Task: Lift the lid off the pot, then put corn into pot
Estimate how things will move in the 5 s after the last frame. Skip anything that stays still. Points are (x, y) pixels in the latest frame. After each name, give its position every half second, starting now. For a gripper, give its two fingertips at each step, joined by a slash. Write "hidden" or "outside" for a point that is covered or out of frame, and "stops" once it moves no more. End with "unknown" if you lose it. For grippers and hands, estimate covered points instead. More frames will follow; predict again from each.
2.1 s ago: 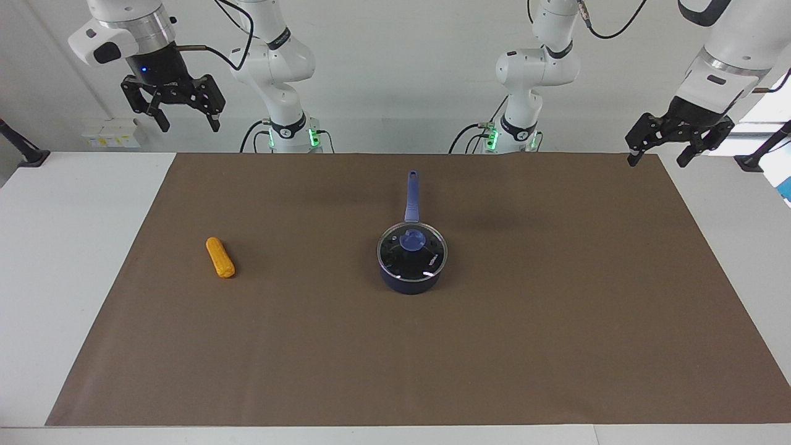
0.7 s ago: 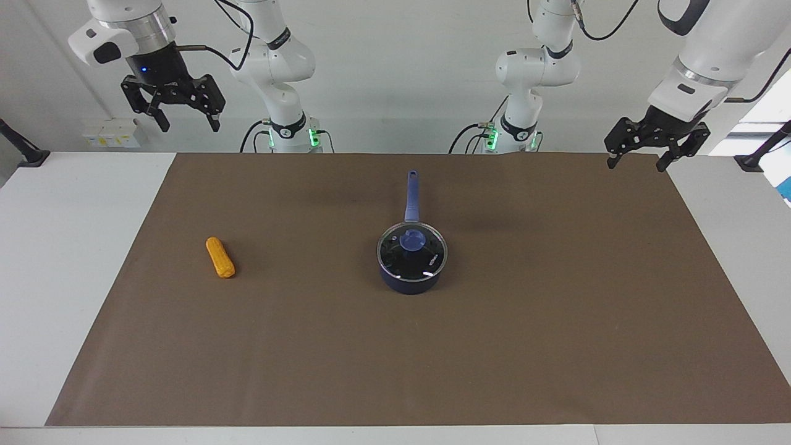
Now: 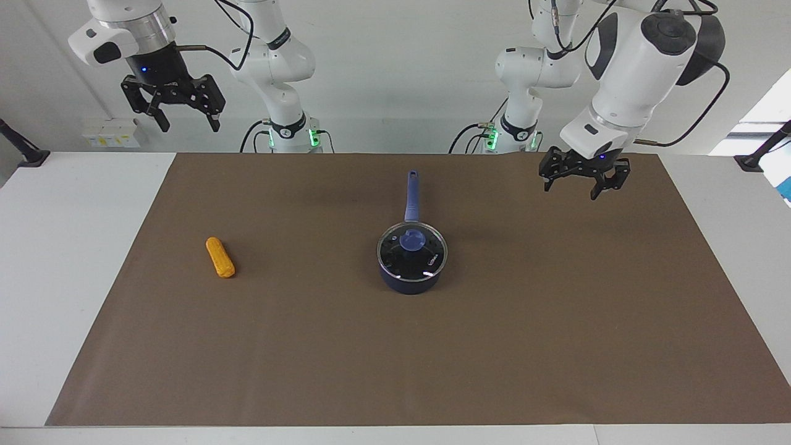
glass lid with blue knob: (412, 251) (412, 251) (412, 251) (412, 251) (412, 251) (410, 251) (432, 250) (479, 251) (539, 251) (589, 250) (588, 251)
robot's left gripper: (549, 189)/(592, 196) (495, 205)/(536, 211) (440, 221)/(477, 224) (399, 229)/(435, 231) (396, 239)/(429, 240) (399, 243)/(423, 244) (406, 239)/(431, 239) (461, 238)/(489, 240) (533, 238)/(561, 242) (588, 239)/(617, 245) (580, 238)/(606, 243)
robot's right gripper: (168, 128)/(215, 129) (168, 128)/(215, 129) (168, 128)/(215, 129) (168, 128)/(215, 129) (168, 128)/(215, 129) (168, 128)/(215, 129) (164, 159)/(211, 155) (173, 236)/(215, 222) (194, 264)/(228, 247) (202, 269)/(233, 252) (208, 265)/(221, 259)

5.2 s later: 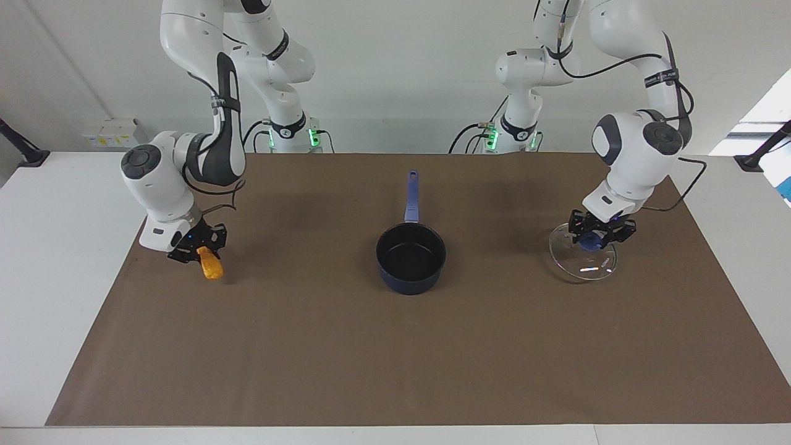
yellow corn cob: (209, 260) (234, 252) (288, 242) (340, 241) (386, 250) (408, 256) (408, 259) stops
robot's left gripper: (577, 242)/(601, 246) (570, 244)/(603, 249) (579, 246)/(615, 248) (588, 222)/(627, 223) (608, 179)/(652, 180) (609, 175)/(653, 175) (612, 175)/(656, 175) (621, 175)/(665, 174) stops
robot's right gripper: (203, 263)/(216, 258) (223, 251)/(238, 248) (291, 238)/(306, 237) (344, 239)/(360, 239) (391, 248)/(406, 248) (402, 254)/(416, 254) (402, 254)/(415, 254) (392, 253)/(427, 253) (365, 250)/(405, 252) (259, 222)/(303, 227) (212, 158)/(258, 163)

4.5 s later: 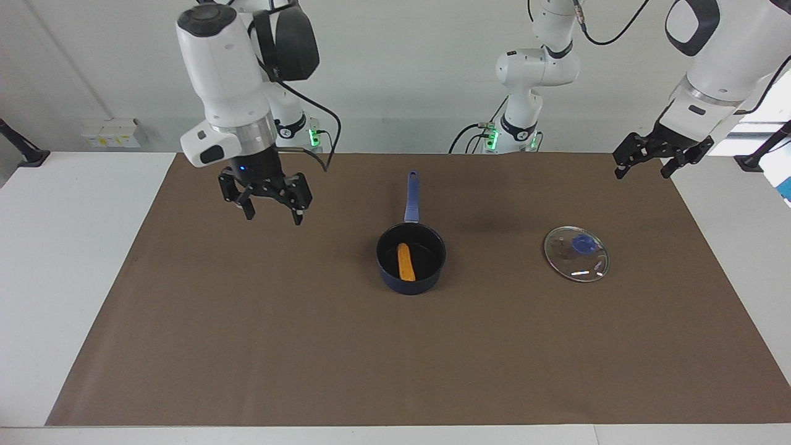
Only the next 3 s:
robot's right gripper: (255, 219)/(299, 224) (209, 156)/(255, 161) (177, 130)/(224, 133) (180, 139)/(224, 143) (177, 145)/(222, 149) stops

